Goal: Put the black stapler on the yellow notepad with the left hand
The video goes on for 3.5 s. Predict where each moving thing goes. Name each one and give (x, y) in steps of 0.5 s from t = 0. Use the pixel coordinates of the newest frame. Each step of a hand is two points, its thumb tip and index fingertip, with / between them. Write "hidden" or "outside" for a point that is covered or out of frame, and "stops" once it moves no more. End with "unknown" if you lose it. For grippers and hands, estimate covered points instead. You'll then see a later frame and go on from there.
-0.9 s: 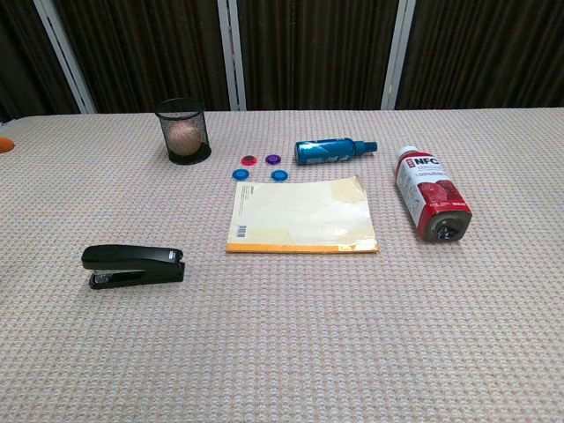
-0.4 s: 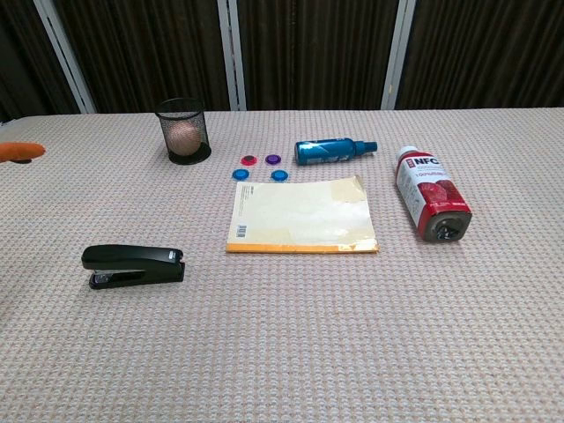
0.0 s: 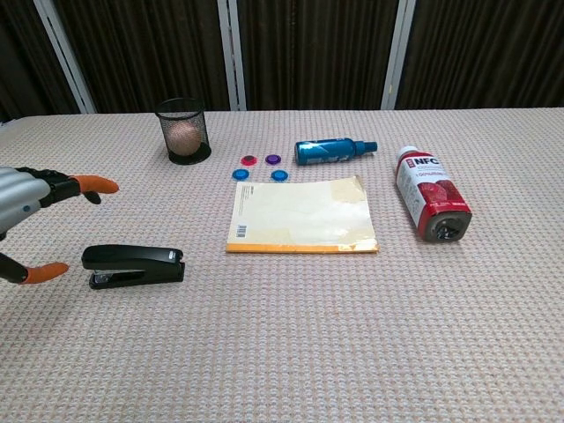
black stapler: (134, 266) (134, 266) (141, 262) (188, 221) (243, 199) (288, 206) (296, 211) (296, 211)
left robot hand with orange fingertips: (68, 267)/(118, 188) (113, 282)/(157, 222) (147, 275)/(153, 249) (195, 231)/(196, 204) (249, 208)/(248, 180) (299, 217)/(310, 171) (271, 218)/(304, 130) (206, 206)/(243, 102)

